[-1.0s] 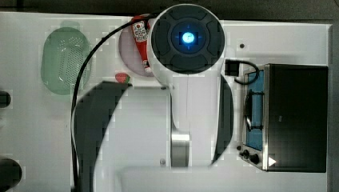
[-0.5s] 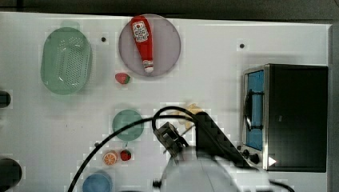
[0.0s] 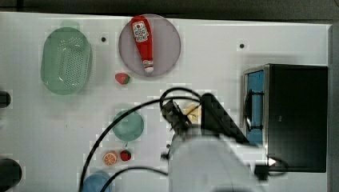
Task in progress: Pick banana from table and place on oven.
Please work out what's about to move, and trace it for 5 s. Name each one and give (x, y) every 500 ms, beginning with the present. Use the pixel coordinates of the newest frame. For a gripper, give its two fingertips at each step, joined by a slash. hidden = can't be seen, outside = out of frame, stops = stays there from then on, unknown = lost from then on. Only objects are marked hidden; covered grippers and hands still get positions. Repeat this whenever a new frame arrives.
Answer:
peeled yellow banana: (189, 115) (189, 115) (189, 115) (189, 115) hidden hidden hidden (219, 86) (261, 103) (303, 119) hidden
gripper: (199, 143)/(176, 112) (193, 121)/(177, 100) (195, 125)/(183, 106) (194, 124)/(182, 106) (188, 126)/(182, 118) (188, 114)/(183, 107) (193, 113)/(187, 103) (221, 100)/(213, 89) (286, 119)/(279, 107) (316, 140)/(310, 130) (307, 133)/(297, 121)

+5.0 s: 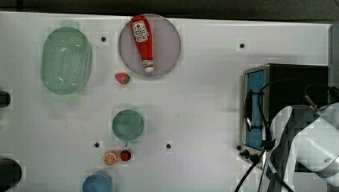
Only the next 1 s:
gripper: (308, 133)/(297, 120) (308, 132)/(289, 109) (263, 120)/(239, 100)

